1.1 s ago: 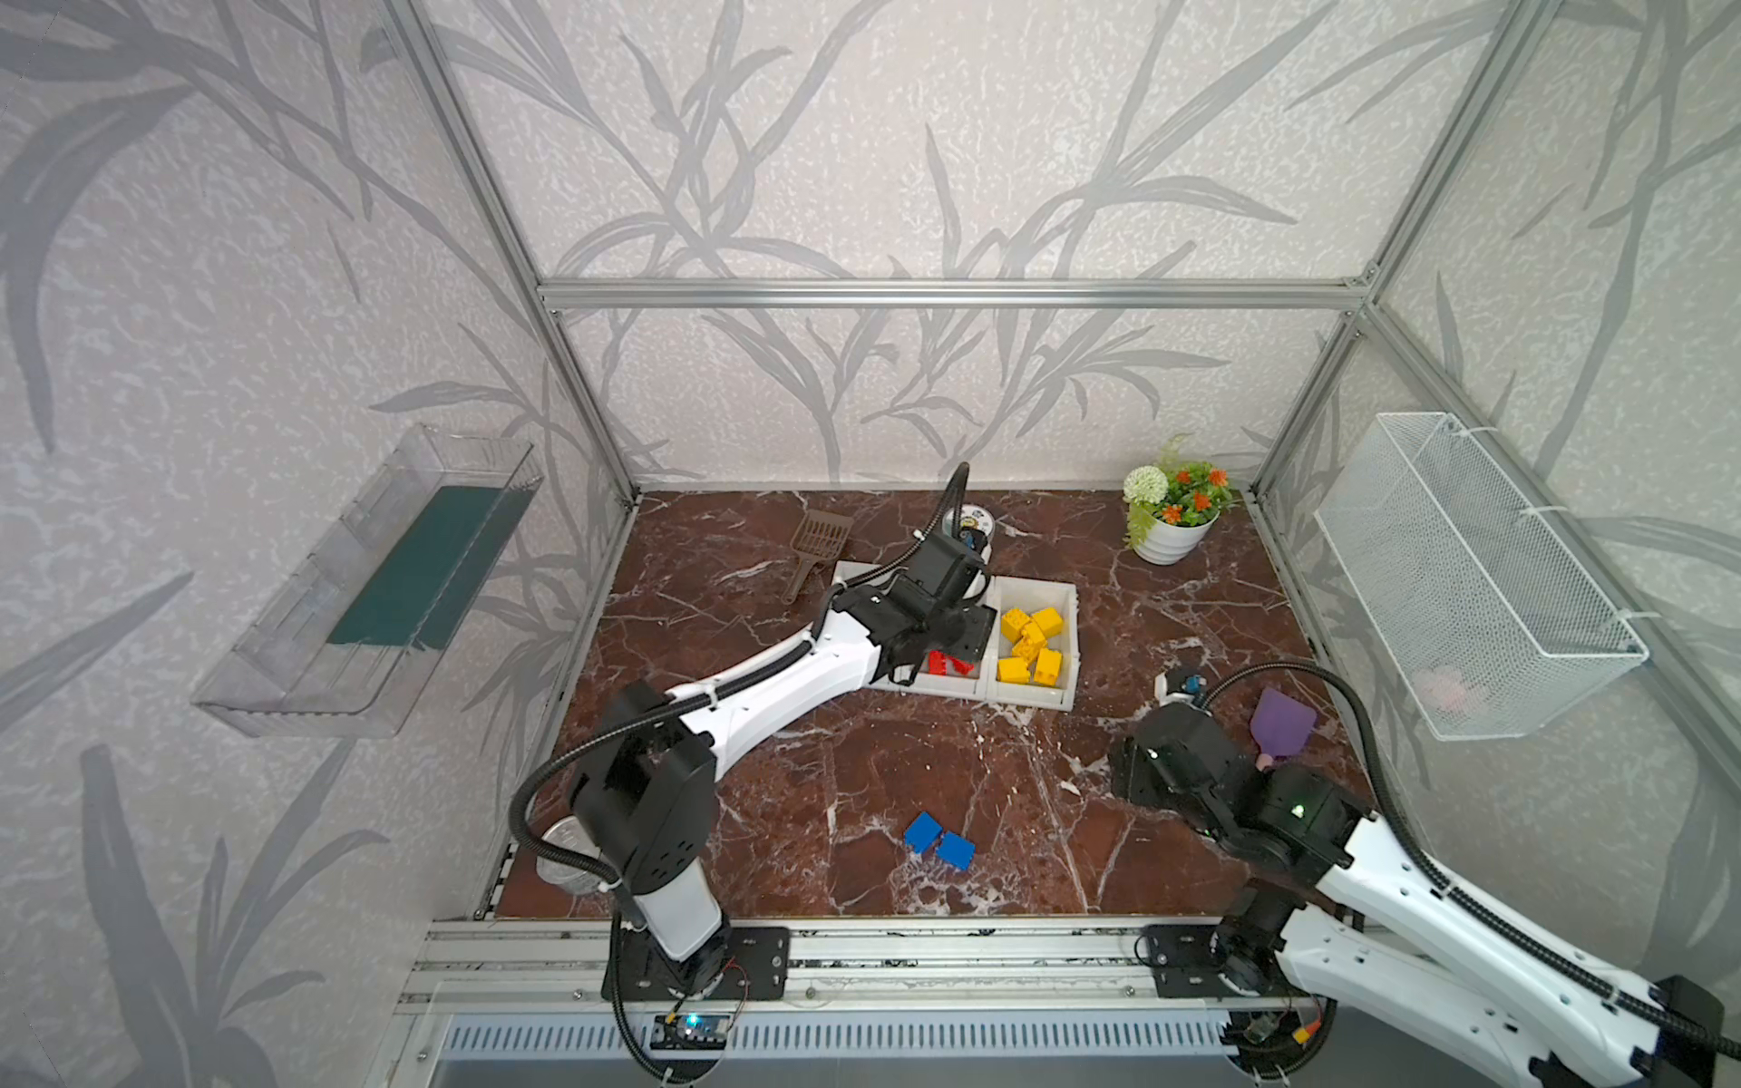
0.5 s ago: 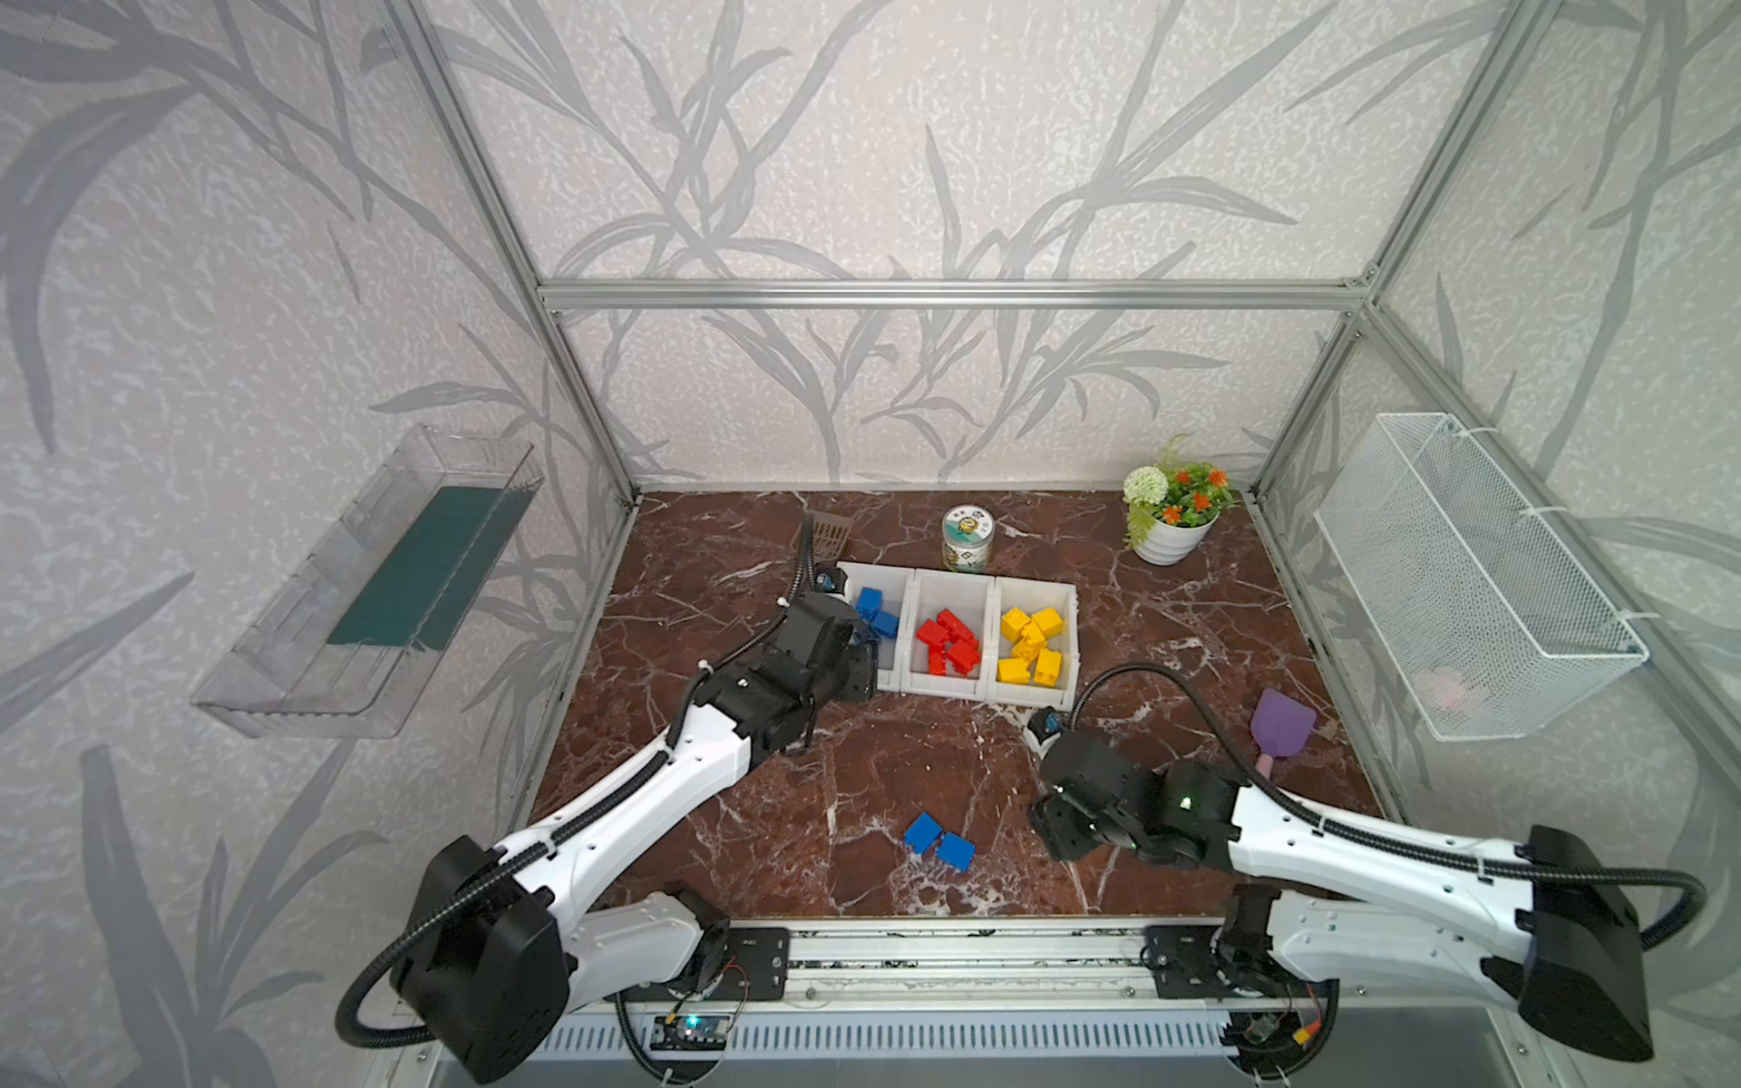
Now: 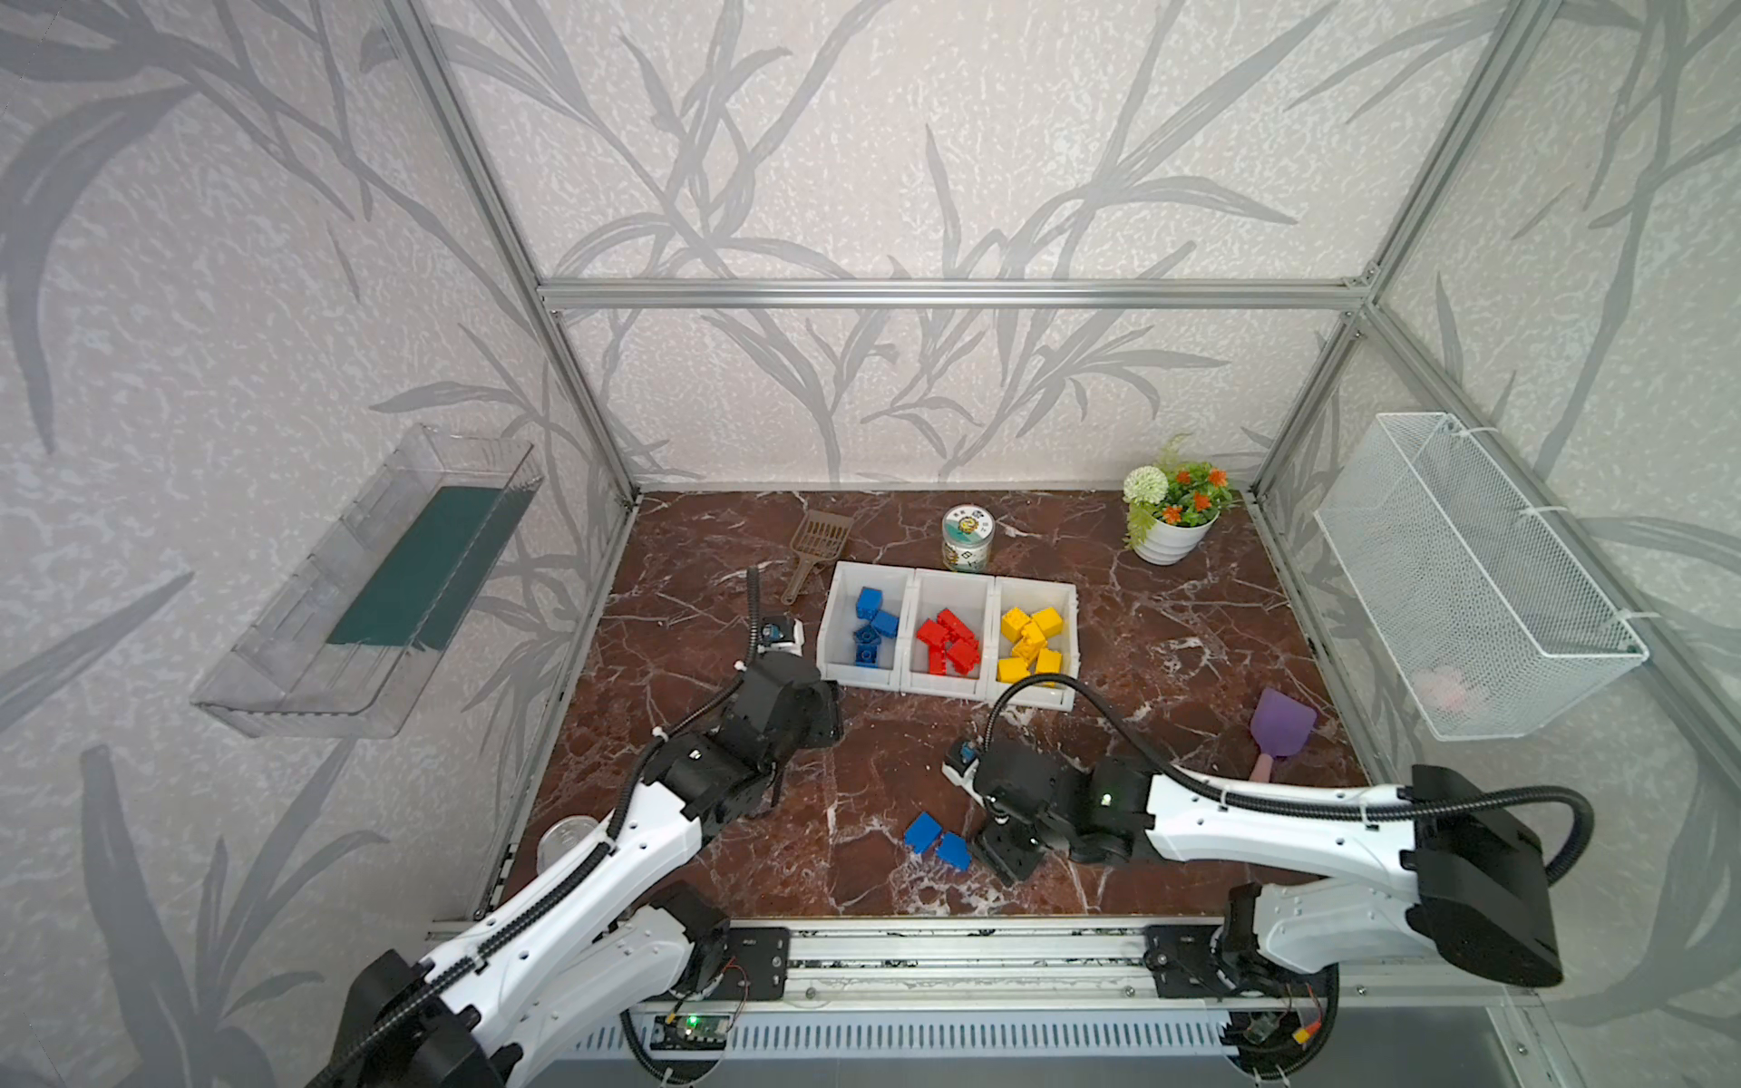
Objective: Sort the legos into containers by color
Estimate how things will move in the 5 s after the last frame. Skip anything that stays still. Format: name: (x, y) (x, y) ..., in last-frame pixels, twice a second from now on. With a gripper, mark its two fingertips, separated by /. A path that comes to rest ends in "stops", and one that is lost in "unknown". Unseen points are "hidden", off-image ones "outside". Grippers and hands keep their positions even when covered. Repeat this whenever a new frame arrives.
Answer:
blue lego brick: (955, 851) hidden hidden hidden hidden hidden (873, 628) (873, 628) (873, 628) (873, 628) hidden
robot's left gripper: (793, 690)/(838, 688) (787, 692)/(833, 688) (782, 696)/(827, 691) (772, 711)/(817, 703) (774, 721)/(819, 714) (789, 726)/(833, 722) (829, 752)/(871, 758) (881, 798)/(921, 818) (910, 819)/(948, 842) (926, 822)/(944, 833) (926, 758)/(944, 768)
robot's right gripper: (972, 852)/(1002, 813) (942, 870)/(961, 838) (949, 843)/(961, 823) (872, 642)/(887, 628) (853, 638)/(881, 617) (870, 643)/(901, 621) (998, 679)/(1037, 662) (1073, 729)/(1117, 724) (1077, 734)/(1121, 731) (1093, 742)/(1137, 742) (1101, 746)/(1146, 747)

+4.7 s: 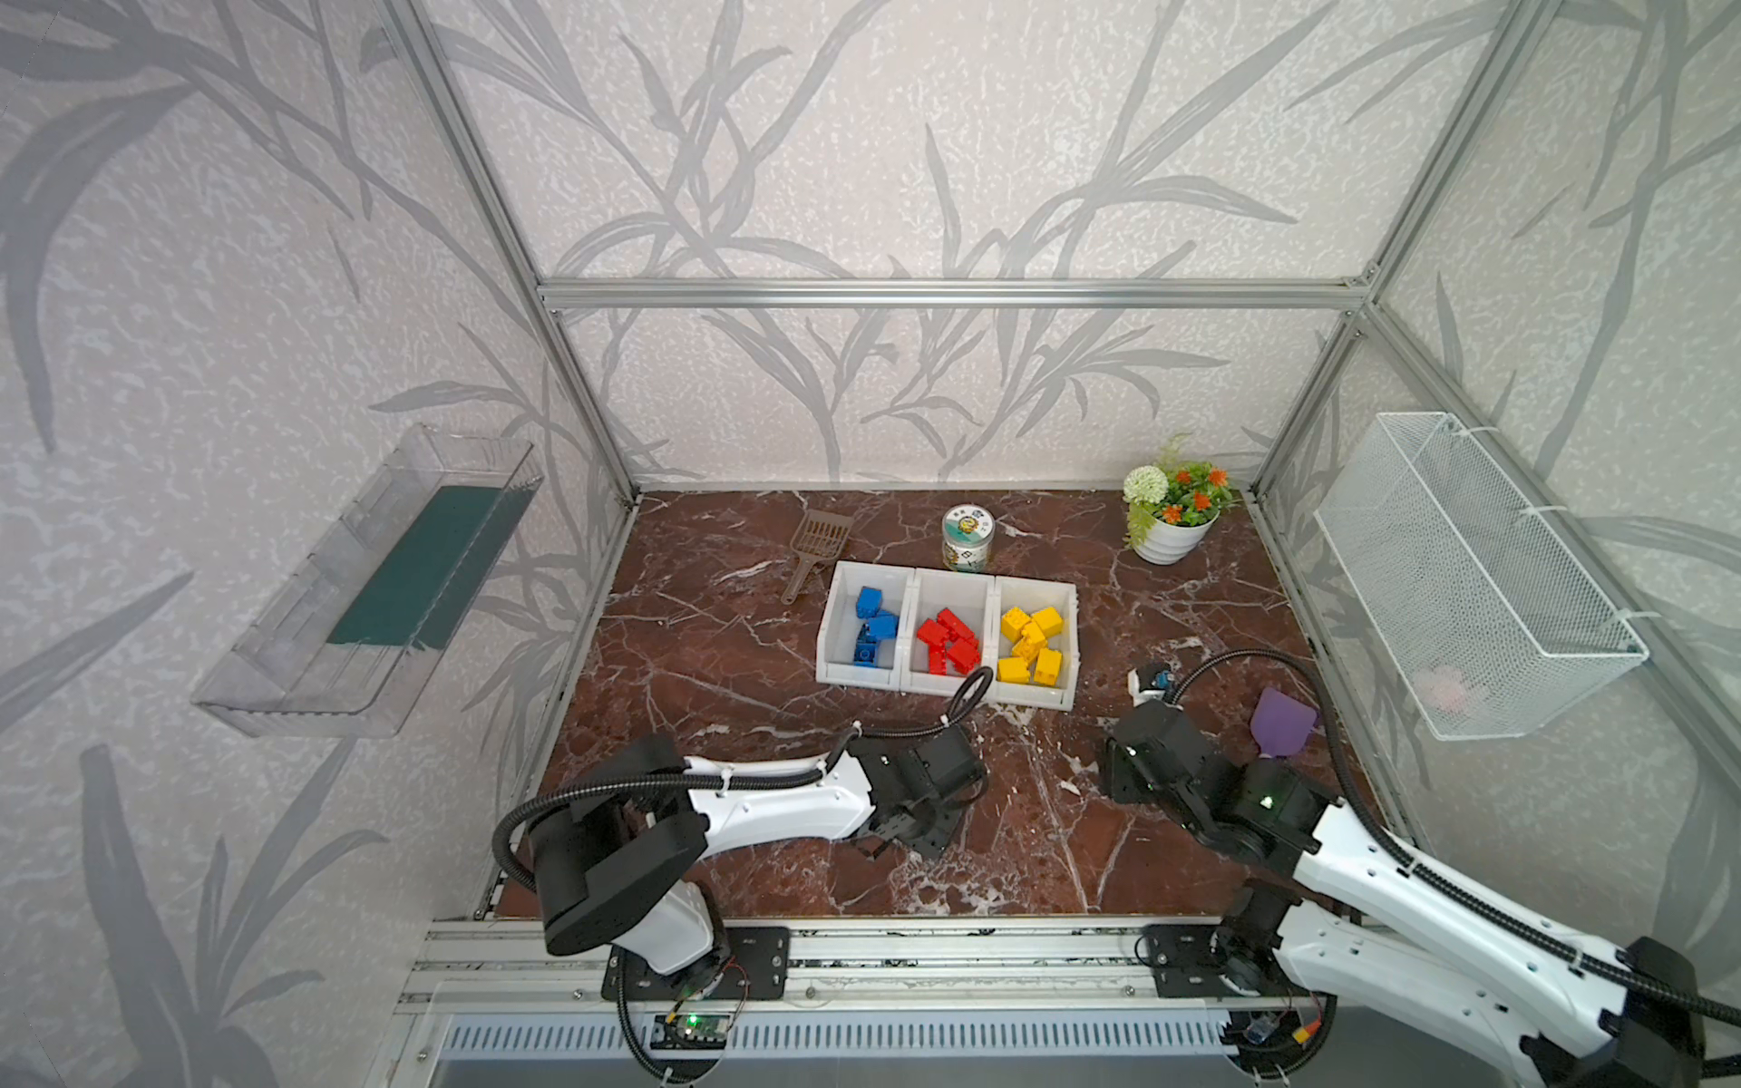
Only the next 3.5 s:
robot's left gripper: (926, 822)/(944, 833) (902, 670)/(921, 677) (850, 613)/(869, 616) (837, 605)/(876, 612) (729, 616)/(791, 612) (666, 665)/(736, 650) (674, 656)/(738, 644) (676, 641)/(741, 629)
robot's right gripper: (1097, 745)/(1142, 746) (1102, 745)/(1147, 747) (1109, 747)/(1152, 749) (1113, 750)/(1157, 752) (1126, 706)/(1177, 703) (1136, 675)/(1203, 675) (1129, 643)/(1194, 642) (1127, 636)/(1192, 635)

